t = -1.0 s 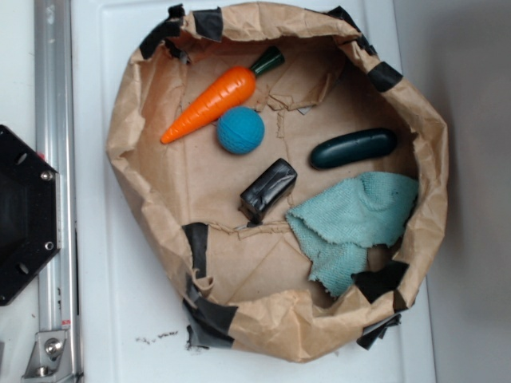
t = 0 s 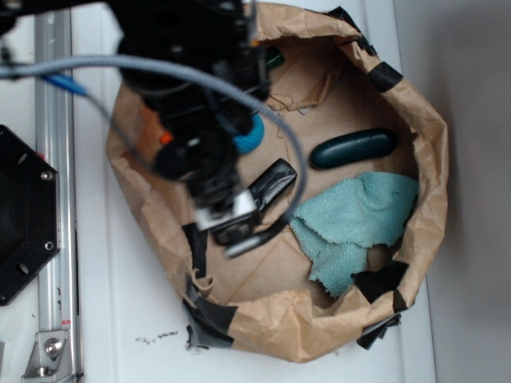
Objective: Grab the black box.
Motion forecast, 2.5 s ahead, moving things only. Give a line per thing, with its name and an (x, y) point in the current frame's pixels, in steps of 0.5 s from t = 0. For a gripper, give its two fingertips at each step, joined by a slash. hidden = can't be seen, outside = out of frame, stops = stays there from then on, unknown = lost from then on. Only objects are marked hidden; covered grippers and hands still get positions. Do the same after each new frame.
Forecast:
black box: (268, 190) hidden hidden hidden hidden (265, 137)
black robot gripper: (233, 142)/(192, 153) (285, 174)/(250, 207) (281, 161)/(255, 212) (275, 165)/(253, 203) (270, 144)/(247, 180) (265, 122)/(241, 156)

